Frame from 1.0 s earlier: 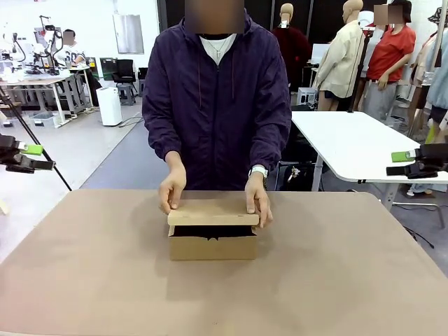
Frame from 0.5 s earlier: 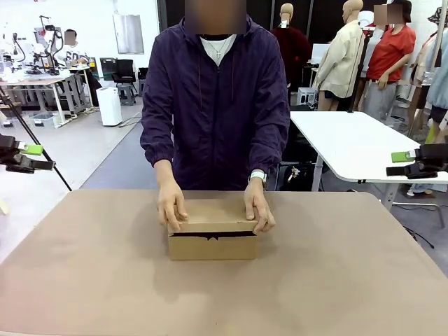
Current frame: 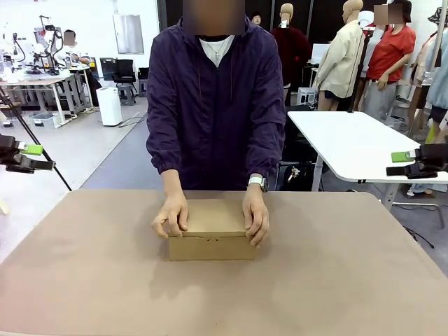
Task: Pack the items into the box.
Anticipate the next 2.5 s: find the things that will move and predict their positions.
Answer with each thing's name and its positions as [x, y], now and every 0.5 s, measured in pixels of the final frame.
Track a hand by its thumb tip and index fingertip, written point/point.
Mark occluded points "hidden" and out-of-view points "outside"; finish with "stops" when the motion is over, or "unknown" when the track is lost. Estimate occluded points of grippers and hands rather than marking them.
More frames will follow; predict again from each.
hand on the left: [185, 228]/[179, 236] [193, 219]/[190, 232] [204, 218]/[195, 232] [198, 184]/[190, 192] [184, 177]/[178, 183] [169, 197]/[164, 205]
hand on the right: [248, 228]/[248, 234] [218, 215]/[227, 230] [221, 216]/[227, 232] [226, 187]/[232, 195] [237, 181]/[242, 186] [247, 197]/[252, 206]

